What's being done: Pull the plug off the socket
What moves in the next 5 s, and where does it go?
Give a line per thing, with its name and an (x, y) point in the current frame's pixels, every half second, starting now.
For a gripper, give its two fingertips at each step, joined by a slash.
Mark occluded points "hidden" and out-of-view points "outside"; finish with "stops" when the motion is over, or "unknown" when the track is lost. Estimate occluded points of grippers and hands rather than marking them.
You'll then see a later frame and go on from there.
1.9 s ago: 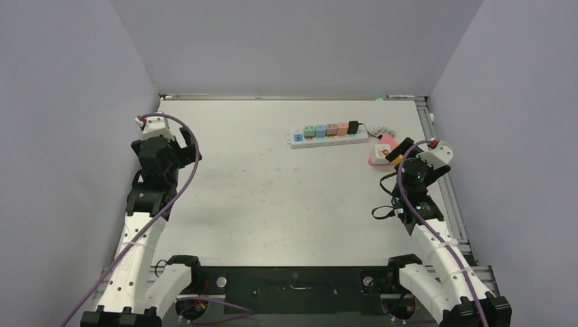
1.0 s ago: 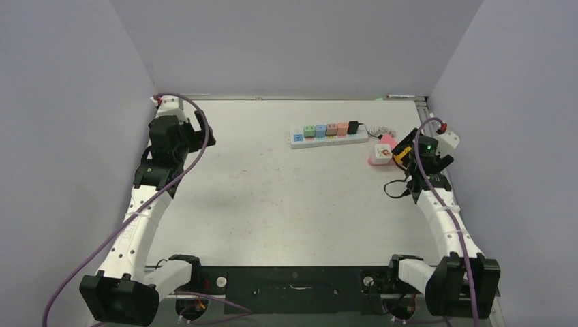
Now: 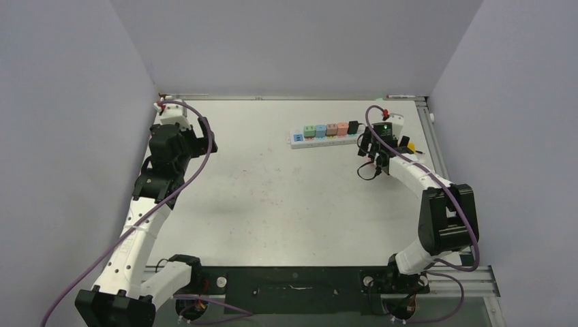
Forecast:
pink triangular socket: (383, 153) (383, 153) (383, 153) (375, 156) (364, 160) (320, 183) hidden (278, 220) (275, 213) stops
yellow cube plug: (408, 148) (408, 148) (407, 148) (398, 149) hidden (338, 169) (299, 198) (297, 200) (291, 208) stops
robot's left gripper: (184, 137)/(212, 133) (186, 137)/(214, 134) (189, 138)/(217, 135) (190, 139)/(217, 135) (191, 139)/(218, 136) (193, 140)/(220, 137) (195, 141)/(222, 138) stops
robot's right gripper: (367, 150)/(390, 156) (369, 154)/(392, 156) (370, 152)/(386, 152) (365, 153)/(381, 152) (349, 162)/(365, 160) (308, 186)/(323, 180) (270, 224)/(283, 213) (261, 226)/(282, 210) (280, 196)/(305, 195) (293, 189)/(316, 198) (288, 195)/(308, 207)

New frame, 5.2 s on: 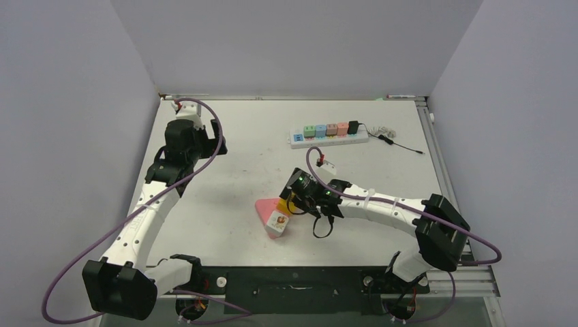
pink triangular socket: (272, 214) (270, 215) (270, 216) (270, 216) (270, 214) (275, 207) (282, 198) stops
yellow cube plug: (285, 207) (286, 208) (284, 209) (284, 210) (285, 208) (290, 199) (296, 190) stops
white cube plug with sticker: (277, 223) (277, 225) (277, 225) (277, 225) (278, 224) (284, 217) (291, 208) stops
robot's left gripper: (198, 142)/(224, 139) (198, 142)/(225, 139) (199, 142)/(225, 139) (200, 142)/(226, 139) (204, 144)/(230, 142) (222, 147)/(245, 147) (254, 174)/(269, 171) (265, 189)/(277, 185) (269, 192)/(277, 188) stops
robot's right gripper: (283, 195)/(304, 207) (277, 192)/(299, 203) (277, 197)/(300, 205) (277, 197)/(297, 203) (278, 197)/(293, 201) (286, 189)/(300, 195) (295, 180)/(308, 187) stops

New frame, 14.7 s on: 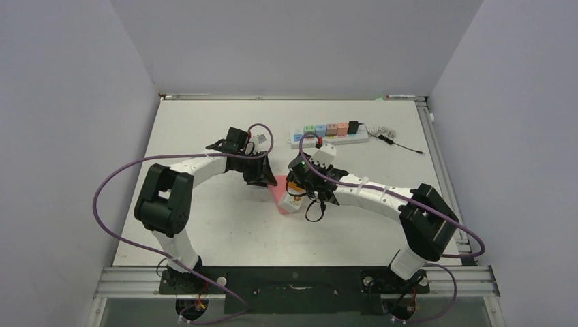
white cube plug with sticker: (292, 201) (291, 201) (291, 201) (289, 203) (286, 206) stops
robot's right gripper: (292, 174)/(306, 180) (296, 174)/(309, 180) (299, 174)/(311, 182) (298, 175)/(310, 183) (294, 183)/(307, 191) (295, 183)/(308, 192) (297, 178)/(308, 187) (296, 180)/(307, 189) (294, 184)/(306, 194) (291, 183)/(303, 192) (291, 179)/(304, 188)

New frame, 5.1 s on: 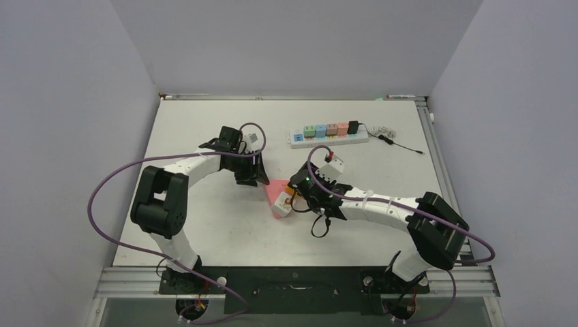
yellow cube plug: (293, 191) (295, 187) (295, 187) (296, 185) (298, 182) (298, 181) (294, 185) (294, 185) (295, 179) (294, 177) (293, 182)
white cube plug with sticker: (283, 205) (286, 206) (287, 206) (288, 204) (289, 202) (289, 201) stops

